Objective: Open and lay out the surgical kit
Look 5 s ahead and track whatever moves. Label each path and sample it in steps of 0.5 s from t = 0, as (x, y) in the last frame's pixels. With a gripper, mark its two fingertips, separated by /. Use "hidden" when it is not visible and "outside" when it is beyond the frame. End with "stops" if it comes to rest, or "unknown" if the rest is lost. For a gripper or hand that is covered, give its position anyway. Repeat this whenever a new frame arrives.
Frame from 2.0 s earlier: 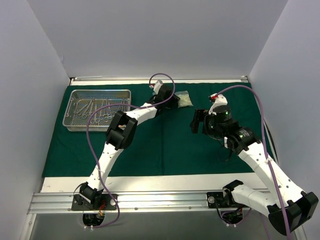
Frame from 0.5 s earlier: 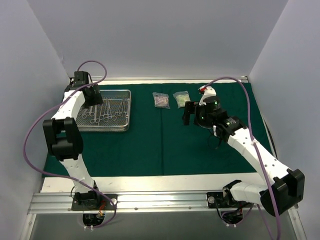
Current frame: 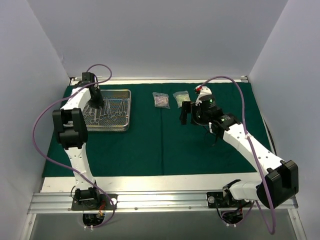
long steel forceps: (106, 111) (106, 111) (105, 111) (105, 107) (124, 104) (142, 115) (158, 126) stops
left gripper: (96, 109)/(102, 107) (102, 110)/(107, 110) (103, 110)/(106, 109) (103, 103)/(105, 103) (121, 100)/(124, 100) (140, 113)/(143, 113) (157, 125)/(159, 125) (157, 126)/(160, 126) (139, 116)/(144, 115) (115, 102)/(122, 101) (102, 110)/(108, 109)
right gripper: (183, 124)/(194, 124) (182, 125)/(193, 124) (181, 124)/(192, 124) (178, 124)/(189, 124) (181, 122)/(192, 122) (187, 124)/(198, 125) (193, 125)/(204, 127) (193, 126)/(204, 128) (191, 126)/(202, 127) (188, 126)/(200, 127) (185, 125)/(196, 125)

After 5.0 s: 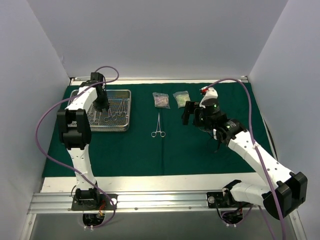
long steel forceps: (110, 113) (110, 113) (107, 113) (105, 109) (107, 102) (153, 111) (174, 124) stops
left gripper: (101, 111)/(107, 110) (104, 113)/(109, 112) (105, 113)/(108, 112) (103, 107)/(106, 107) (105, 99)/(108, 99) (151, 109)/(154, 109) (173, 124)/(175, 124) (173, 126)/(175, 126) (172, 127)/(176, 127) (168, 119)/(174, 119) (160, 107)/(166, 107)
right gripper: (185, 125)/(196, 125) (183, 125)/(195, 125) (183, 125)/(194, 125) (183, 125)/(194, 125) (184, 124)/(195, 125) (190, 123)/(201, 125) (201, 124)/(212, 127) (201, 125)/(212, 129) (200, 126)/(211, 129) (199, 125)/(210, 128) (197, 124)/(208, 127)

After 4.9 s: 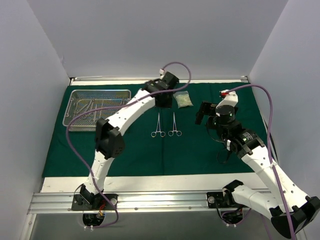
short steel forceps: (122, 108) (122, 108) (122, 108) (122, 108) (122, 108) (122, 108) (120, 102) (128, 100) (172, 111) (184, 120) (190, 124)
left gripper: (162, 107)/(169, 107) (143, 106)/(149, 106) (124, 105)/(130, 105) (118, 106)/(122, 105) (119, 107)/(123, 106) (121, 107)/(123, 107) (118, 101)/(121, 101) (126, 98)/(129, 98) (170, 110)/(173, 110) (183, 121)/(185, 121) (189, 125)/(191, 125)
right gripper: (198, 124)/(209, 127) (194, 123)/(205, 126) (191, 122)/(202, 125) (190, 122)/(200, 125) (189, 122)/(200, 125) (189, 122)/(200, 125) (191, 122)/(202, 125) (195, 122)/(206, 125) (204, 123)/(216, 128) (207, 127)/(219, 131) (208, 129)/(219, 132)

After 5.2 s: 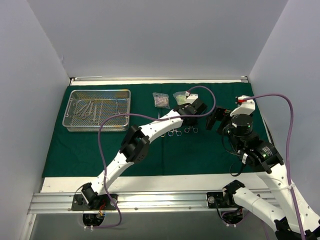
left gripper: (190, 125)/(192, 125) (190, 126)/(192, 126) (190, 126)/(193, 126) (190, 127)/(194, 127) (171, 118)/(177, 118) (139, 102)/(145, 102) (109, 100)/(115, 99) (111, 108)/(117, 107) (114, 109)/(118, 109) (115, 109)/(119, 108) (116, 108)/(119, 108)
right gripper: (207, 129)/(219, 133) (207, 129)/(219, 133) (207, 130)/(218, 133) (207, 130)/(218, 133) (205, 128)/(216, 131) (201, 125)/(212, 128) (192, 121)/(203, 124) (189, 119)/(200, 122) stops

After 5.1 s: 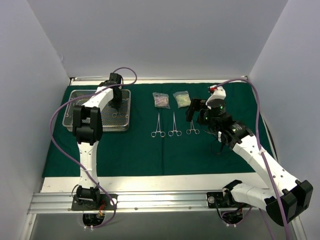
short steel forceps: (118, 109) (116, 108) (119, 103) (136, 107) (142, 109) (144, 109) (147, 105) (150, 103) (148, 107) stops
left gripper: (117, 108)/(119, 108) (114, 107)/(117, 107) (117, 101)/(120, 101) (134, 104)/(137, 104) (140, 106)/(143, 105) (142, 106)/(145, 105) (145, 99)/(146, 100) (148, 92)/(149, 95) stops
right gripper: (188, 121)/(199, 123) (187, 121)/(198, 123) (170, 121)/(182, 122) (151, 115)/(161, 118) (144, 113)/(153, 117) (145, 111)/(150, 114) (149, 109)/(151, 111) (152, 108)/(153, 110) (150, 111)/(151, 113) (151, 110)/(152, 112) (149, 107)/(156, 113)

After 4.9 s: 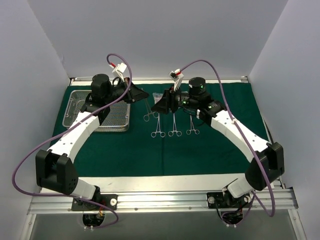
short steel forceps: (149, 107) (151, 109) (152, 109) (154, 109) (167, 112) (196, 120) (205, 124) stops
left gripper: (148, 94)/(148, 96) (150, 95)/(150, 97) (151, 96)/(151, 98) (152, 96)/(152, 99) (143, 100)/(146, 102) (120, 110)/(128, 110) (112, 120)/(122, 118) (111, 121)/(122, 120) stops
right gripper: (151, 108)/(154, 111) (151, 109)/(159, 115) (154, 112)/(160, 118) (155, 113)/(161, 118) (168, 115)/(171, 119) (196, 122)/(198, 123) (204, 125)/(206, 125) (204, 125)/(207, 125) (204, 126)/(207, 126) (204, 127)/(209, 126) (207, 115)/(218, 116)

